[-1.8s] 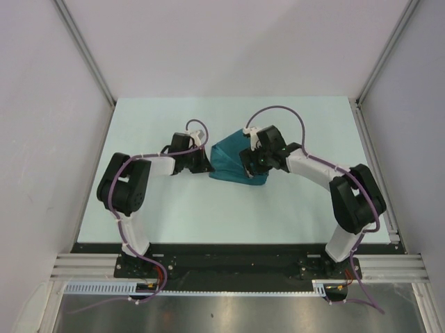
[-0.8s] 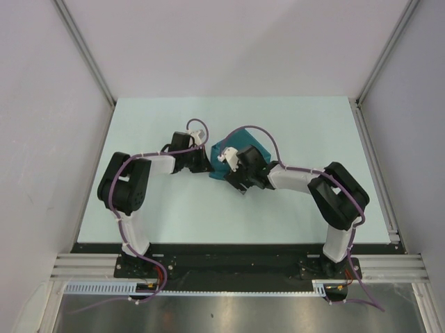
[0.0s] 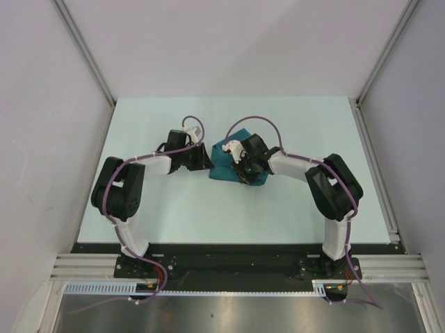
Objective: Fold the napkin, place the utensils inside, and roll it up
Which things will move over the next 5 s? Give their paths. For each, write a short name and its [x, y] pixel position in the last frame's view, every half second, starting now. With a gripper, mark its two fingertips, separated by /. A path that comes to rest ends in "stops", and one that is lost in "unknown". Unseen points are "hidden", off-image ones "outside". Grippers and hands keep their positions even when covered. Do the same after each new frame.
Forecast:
teal cloth napkin: [239, 160] [238, 166] [236, 172] stops
robot's left gripper: [208, 167]/[214, 166] [199, 175]/[211, 174] [202, 174]/[213, 172] [210, 180]/[211, 179] stops
robot's right gripper: [240, 182]/[243, 180] [235, 188]/[236, 186] [232, 194]/[233, 193] [232, 195]/[233, 195] [232, 194]/[239, 188] [223, 202]/[232, 188] [235, 202]/[246, 191] [237, 195]/[249, 184] [234, 205]/[244, 195] [242, 201]/[253, 193] [244, 204]/[255, 196]

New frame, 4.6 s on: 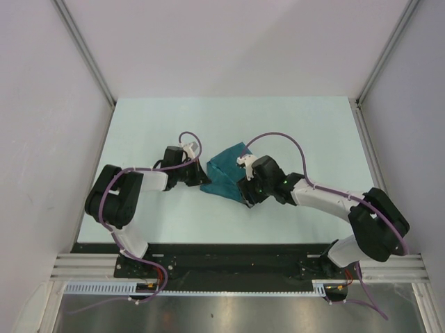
robot's left gripper: [211, 182]/[211, 182] [211, 182]/[211, 182] [211, 182]/[211, 182] [211, 182]/[211, 182] [211, 182]/[211, 182] [211, 182]/[211, 182] [207, 179]/[211, 179] [195, 176]/[207, 174] [196, 182]/[207, 180] [198, 184]/[210, 184] [200, 185]/[209, 185]
robot's right gripper: [242, 201]/[253, 193] [244, 204]/[255, 196] [245, 206]/[256, 197] [234, 193]/[247, 180] [232, 204]/[242, 190] [233, 203]/[243, 191] [236, 199]/[238, 196] [234, 201]/[235, 200] [234, 205]/[235, 205] stops

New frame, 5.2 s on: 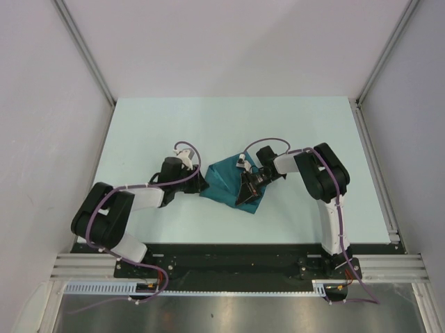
robot's left gripper: [202, 185]/[208, 185] [208, 185]/[208, 185] [209, 185]/[209, 185] [209, 184]/[209, 184] [209, 185]/[209, 185] [207, 183]/[209, 183] [194, 181]/[206, 180] [198, 187]/[210, 188] [205, 185]/[217, 187] [213, 188]/[219, 189] [216, 191]/[216, 191]
robot's right gripper: [236, 205]/[237, 206] [235, 203]/[238, 205] [227, 189]/[236, 183] [220, 203]/[229, 190] [220, 205]/[226, 194] [223, 200]/[224, 197] [223, 201]/[223, 200] [224, 206]/[225, 206] [225, 207]/[225, 207] [225, 206]/[226, 206] [227, 203]/[230, 204]

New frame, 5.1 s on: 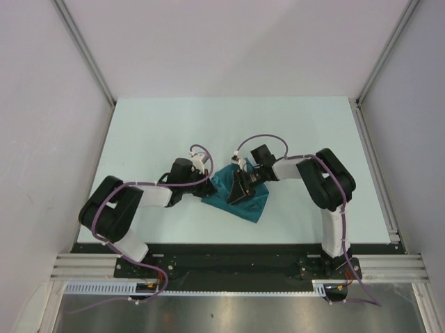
robot's left gripper: [216, 191]/[216, 191] [217, 190]/[217, 190] [217, 190]/[217, 190] [201, 183]/[214, 183] [199, 191]/[211, 193] [206, 191]/[216, 192] [214, 194]/[216, 194] stops
robot's right gripper: [228, 202]/[231, 203] [220, 204]/[228, 196] [220, 208]/[226, 200] [224, 205]/[224, 205] [226, 205]/[226, 205] [228, 205]/[228, 205] [228, 205]/[228, 205] [228, 198]/[233, 199] [219, 212]/[228, 199] [225, 214]/[234, 198] [228, 206]/[231, 200]

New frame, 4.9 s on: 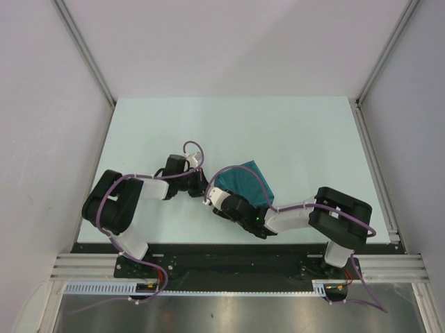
robot's left gripper: [216, 194]/[216, 194] [211, 189]/[218, 188] [199, 190]/[210, 189] [199, 197]/[211, 198] [206, 195]/[215, 196] [214, 195]/[214, 195] [215, 194]/[215, 194] [216, 193]/[216, 193] [216, 193]/[216, 193] [199, 183]/[210, 180] [201, 187]/[213, 188]
robot's right gripper: [227, 207]/[232, 199] [227, 203]/[228, 201] [223, 204]/[224, 203] [225, 206]/[226, 206] [226, 205]/[227, 205] [227, 205]/[227, 206] [226, 198]/[233, 197] [221, 217]/[231, 203] [226, 206]/[231, 199] [228, 203]/[228, 203] [226, 207]/[226, 207]

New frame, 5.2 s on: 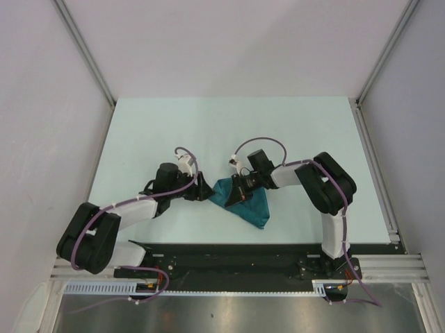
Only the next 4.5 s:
robot's left gripper: [203, 190]/[214, 192] [213, 193]/[216, 194] [218, 193]/[218, 193] [219, 192]/[219, 192] [219, 192]/[219, 192] [218, 191]/[219, 192] [209, 185]/[218, 187] [214, 187]/[220, 189] [218, 190]/[218, 190] [218, 190]/[218, 190]
robot's right gripper: [226, 206]/[226, 206] [227, 206]/[227, 206] [227, 203]/[232, 203] [232, 203]/[241, 197] [241, 213]/[245, 210] [241, 214]/[244, 213] [241, 214]/[243, 213] [241, 214]/[242, 213] [236, 215]/[246, 210] [231, 213]/[240, 202]

